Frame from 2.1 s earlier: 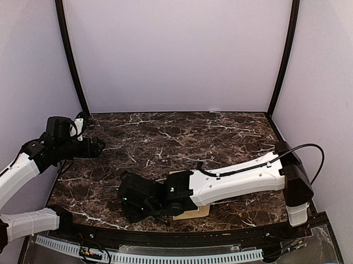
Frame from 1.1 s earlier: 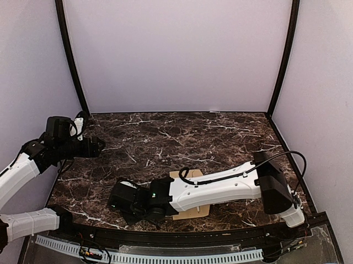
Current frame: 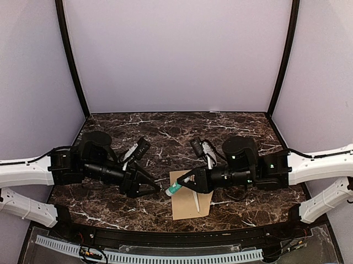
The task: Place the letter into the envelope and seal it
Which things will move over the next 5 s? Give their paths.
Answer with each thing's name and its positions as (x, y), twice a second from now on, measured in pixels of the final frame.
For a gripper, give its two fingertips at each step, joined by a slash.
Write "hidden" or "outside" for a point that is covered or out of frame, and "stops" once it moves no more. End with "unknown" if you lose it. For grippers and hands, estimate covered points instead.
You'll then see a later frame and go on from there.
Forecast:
green and white glue stick: (175, 188) (169, 190) (167, 190) (165, 189) (165, 190) (165, 191) (165, 192) (166, 192) (170, 192) (166, 190) (153, 175)
small white glue cap: (186, 180) (181, 182) (176, 179) (173, 175) (173, 177) (173, 179) (173, 179) (174, 179) (178, 178) (189, 173) (200, 178)
robot's left gripper: (154, 180)/(159, 189) (172, 189)/(175, 195) (173, 189)/(175, 193) (170, 186)/(172, 190) (169, 189)/(171, 192) (169, 190)/(171, 193) (169, 191)/(171, 194) (170, 192)/(172, 195) (173, 190)/(175, 193) (172, 197)/(174, 200) (151, 170)/(154, 171)
robot's right gripper: (178, 181)/(182, 180) (172, 184)/(174, 183) (169, 183)/(175, 181) (171, 178)/(177, 178) (169, 179)/(174, 179) (167, 180)/(171, 180) (168, 176)/(172, 176) (169, 177)/(172, 177) (175, 175)/(178, 175) (186, 165)/(189, 165) (197, 175)/(201, 175)

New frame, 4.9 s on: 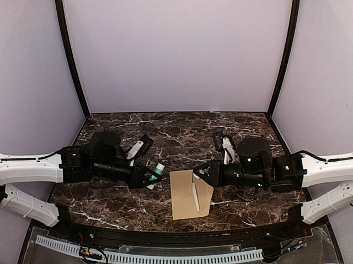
green and white glue stick: (156, 177) (135, 159) (132, 162) (133, 163) (134, 163) (144, 164) (158, 157) (166, 149) (170, 150) (171, 154) (172, 158)
small white glue cap: (198, 174) (218, 205) hidden hidden hidden (227, 214) stops
robot's left gripper: (158, 177)/(161, 179) (134, 155)/(137, 156) (135, 163)/(138, 163) (136, 163)/(138, 163) (136, 164)/(139, 164) (142, 163)/(143, 163) (167, 151)/(167, 151) (172, 148)/(172, 148) (177, 151)/(177, 151) (178, 152)/(178, 152) (179, 156)/(178, 157)
robot's right gripper: (195, 170)/(199, 170) (215, 207)/(219, 206) (225, 208)/(229, 207) (224, 211)/(229, 210) (220, 211)/(231, 209) (206, 193)/(224, 191) (172, 177)/(184, 173) (159, 174)/(167, 170) (163, 166)/(168, 165) (166, 165)/(169, 164) (170, 168)/(173, 167)

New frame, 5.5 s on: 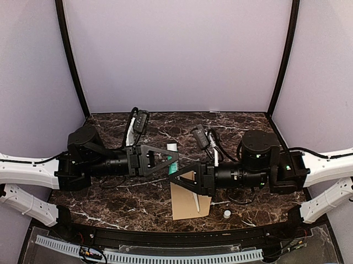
green and white glue stick: (173, 162) (173, 161) (169, 156) (168, 154) (168, 153) (168, 152) (168, 153) (167, 155) (166, 156) (165, 160) (158, 160)
robot's left gripper: (178, 156)/(178, 156) (178, 156)/(178, 156) (174, 147)/(174, 147) (174, 145)/(172, 145) (174, 145)/(172, 144) (173, 144)/(172, 144) (173, 147)/(173, 147) (164, 152)/(168, 152) (164, 152)/(167, 151) (169, 153)/(171, 152) (157, 151)/(160, 150)
robot's right gripper: (170, 177)/(172, 175) (171, 178)/(175, 174) (172, 177)/(174, 173) (168, 176)/(168, 172) (168, 171)/(167, 169) (168, 169)/(168, 168) (167, 168)/(170, 167) (160, 168)/(165, 167) (162, 168)/(166, 167) (175, 163)/(177, 163) (163, 166)/(175, 163)

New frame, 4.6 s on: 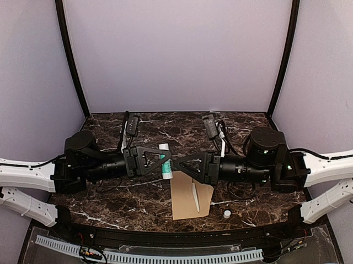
green and white glue stick: (165, 161) (155, 159) (153, 160) (154, 162) (152, 151) (149, 152) (151, 157) (152, 158) (154, 159) (155, 158) (151, 154)
robot's left gripper: (169, 153)/(170, 153) (154, 152)/(157, 150) (154, 156)/(157, 154) (155, 157)/(158, 155) (157, 144)/(157, 144) (150, 144)/(151, 143) (152, 154)/(156, 152) (153, 154)/(156, 153) (154, 155)/(158, 154) (160, 151)/(161, 151) (161, 152)/(158, 153)
robot's right gripper: (174, 163)/(177, 161) (156, 175)/(170, 171) (150, 177)/(160, 173) (154, 177)/(158, 176) (158, 170)/(158, 170) (160, 163)/(168, 161) (149, 172)/(160, 168) (149, 174)/(157, 171) (151, 173)/(156, 171) (154, 170)/(156, 169) (153, 174)/(153, 173)

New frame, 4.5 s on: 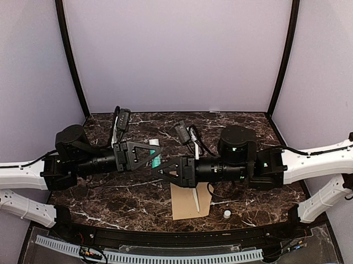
green and white glue stick: (156, 157) (150, 154) (147, 154) (150, 162) (151, 162) (152, 162) (155, 159) (156, 158) (147, 154) (144, 155) (147, 160)
robot's left gripper: (160, 151)/(161, 151) (161, 152)/(158, 153) (149, 145)/(151, 144) (152, 158)/(155, 157) (152, 159)/(155, 157) (154, 158)/(157, 156) (160, 154)/(161, 154) (161, 152)/(159, 153) (142, 139)/(140, 139) (147, 152)/(150, 151) (148, 156)/(151, 154)
robot's right gripper: (153, 170)/(156, 169) (153, 174)/(153, 173) (160, 165)/(170, 163) (144, 180)/(156, 176) (148, 179)/(158, 176) (150, 177)/(156, 175) (154, 174)/(158, 173) (154, 176)/(154, 175) (164, 162)/(170, 160) (146, 171)/(156, 168) (146, 174)/(154, 171)

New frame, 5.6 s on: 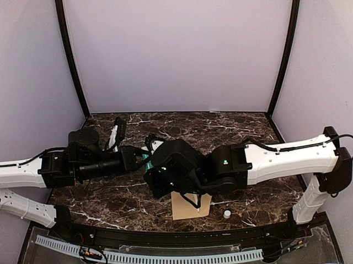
green and white glue stick: (147, 160) (148, 160) (149, 154) (145, 153) (146, 157) (147, 157) (148, 157) (149, 157) (150, 158) (148, 157) (143, 153)
robot's left gripper: (149, 156)/(152, 155) (150, 156)/(153, 154) (153, 148)/(154, 147) (147, 150)/(150, 149) (148, 152)/(150, 150) (149, 152)/(152, 151) (150, 151)/(152, 149) (152, 151)/(153, 150) (155, 149)/(152, 150) (154, 149)/(151, 150) (146, 148)/(149, 147)
robot's right gripper: (145, 178)/(153, 175) (149, 177)/(153, 175) (153, 172)/(157, 171) (147, 162)/(158, 160) (145, 170)/(155, 167) (144, 169)/(151, 167) (143, 170)/(150, 168) (146, 171)/(150, 169) (144, 172)/(146, 171) (149, 169)/(152, 166) (149, 168)/(160, 165)

